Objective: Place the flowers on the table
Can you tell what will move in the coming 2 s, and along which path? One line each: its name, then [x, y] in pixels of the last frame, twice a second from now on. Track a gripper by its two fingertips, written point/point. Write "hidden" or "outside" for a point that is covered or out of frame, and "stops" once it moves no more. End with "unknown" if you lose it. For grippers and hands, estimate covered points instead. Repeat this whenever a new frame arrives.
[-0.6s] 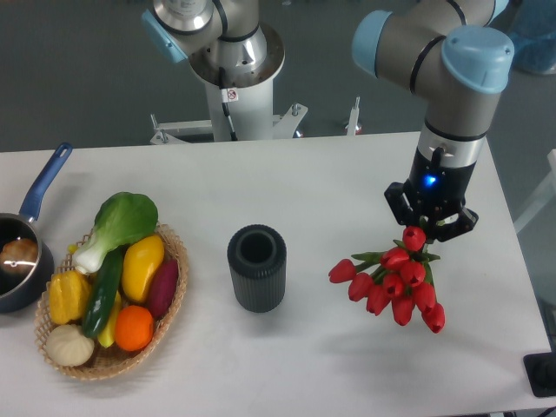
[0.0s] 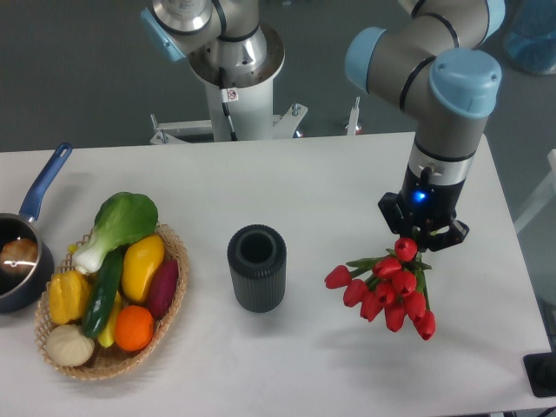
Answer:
bunch of red tulips: [397, 277] [382, 275] [367, 270] [356, 273] [354, 278]
gripper: [413, 257]/[410, 256] [397, 255]/[394, 254] [384, 250]/[380, 247] [373, 258]/[357, 248] [391, 261]/[349, 235]

